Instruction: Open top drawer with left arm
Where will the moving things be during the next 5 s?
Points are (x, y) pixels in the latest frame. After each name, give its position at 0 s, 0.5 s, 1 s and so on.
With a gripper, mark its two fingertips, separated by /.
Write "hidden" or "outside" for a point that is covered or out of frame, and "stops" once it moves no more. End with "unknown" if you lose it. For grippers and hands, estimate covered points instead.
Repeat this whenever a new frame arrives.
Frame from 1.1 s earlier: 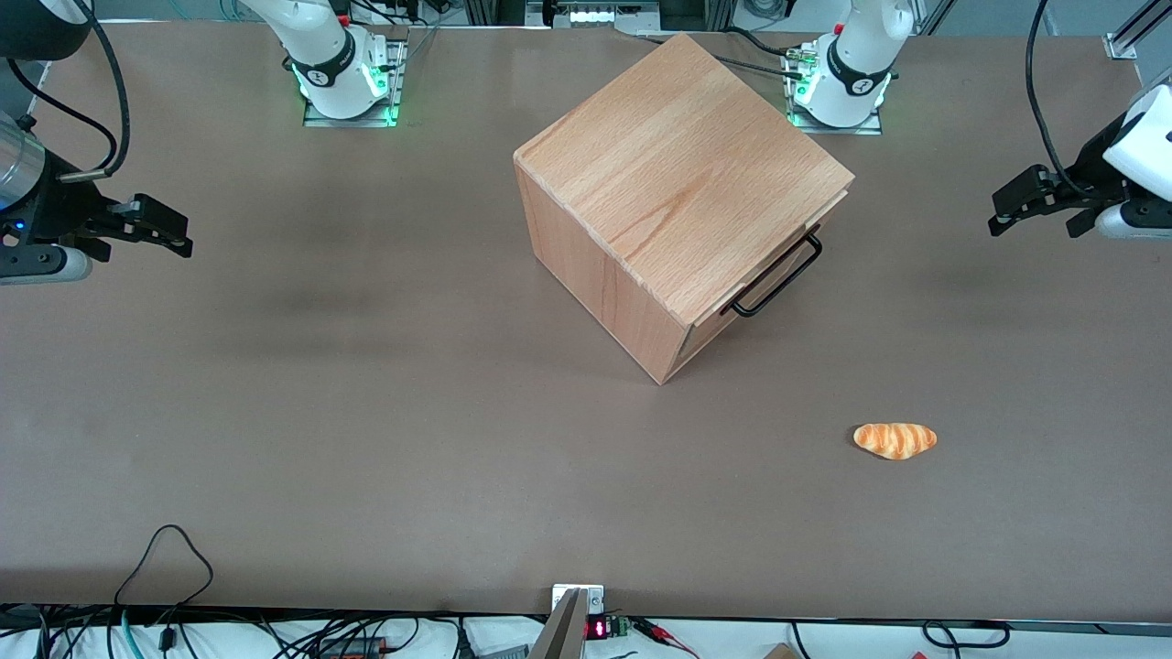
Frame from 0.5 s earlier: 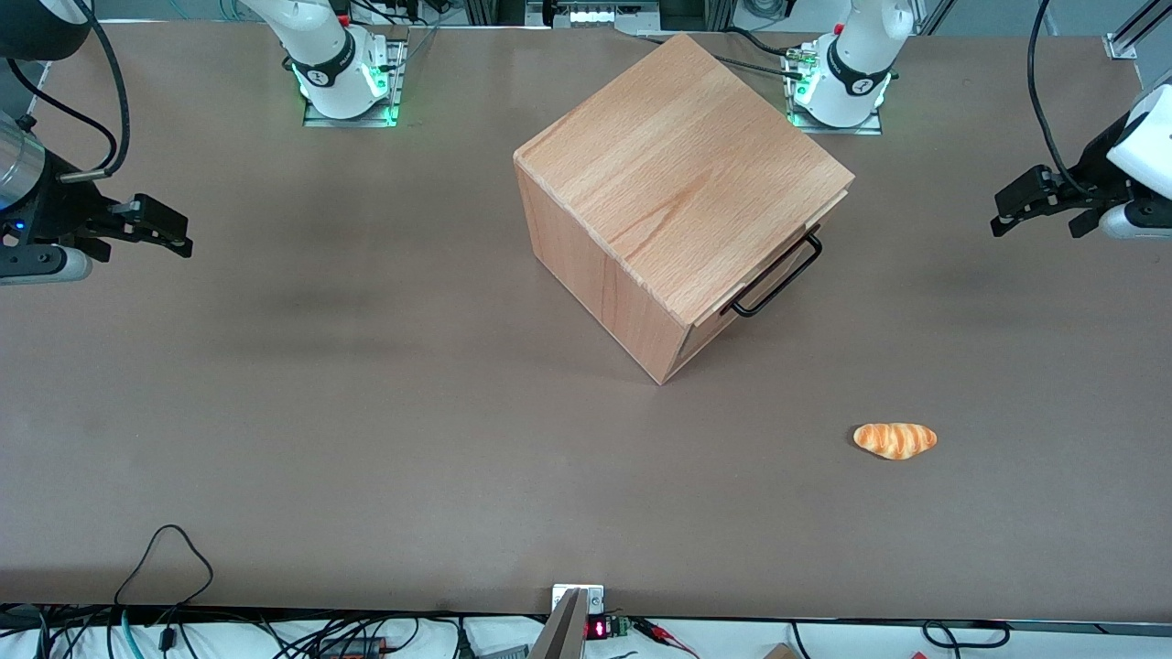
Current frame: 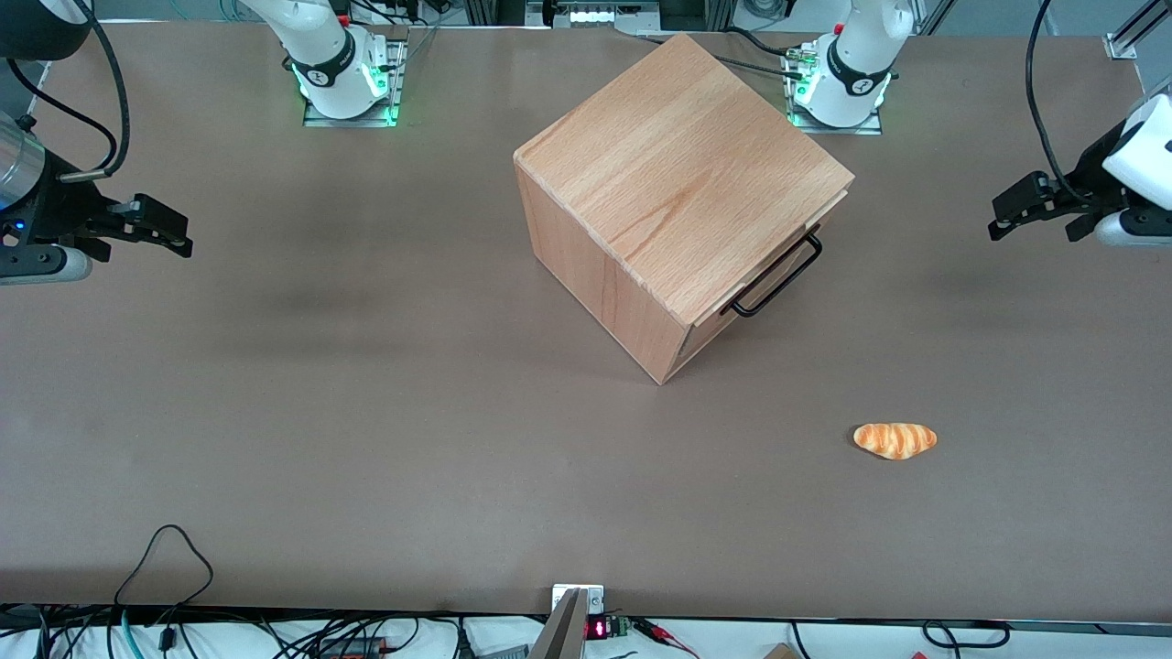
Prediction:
wooden top drawer with black handle: (703, 227) (703, 227) (703, 227) (703, 227) (703, 227) (703, 227) (713, 235) (743, 262) (776, 292) (808, 321) (812, 325)
gripper: (995, 232)/(1066, 234) (969, 242)/(1039, 246) (889, 284)/(954, 299) (802, 279)/(859, 306) (783, 279)/(832, 313) (781, 281)/(827, 317) (784, 291)/(829, 329) (845, 327)/(896, 359) (890, 357)/(944, 387) (900, 363)/(955, 389) (909, 364)/(966, 384)

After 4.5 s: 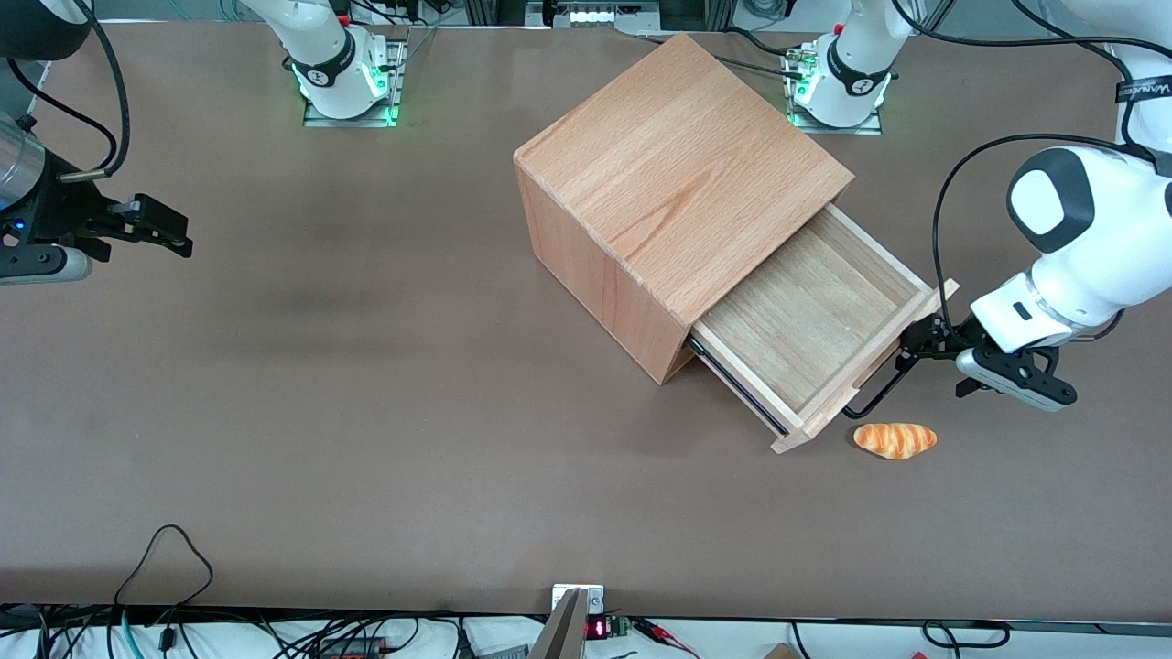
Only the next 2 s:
gripper: (901, 364)/(956, 389) (912, 364)/(970, 384) (947, 328)/(1010, 349) (1008, 226)/(1078, 241) (1007, 211)/(1080, 214)

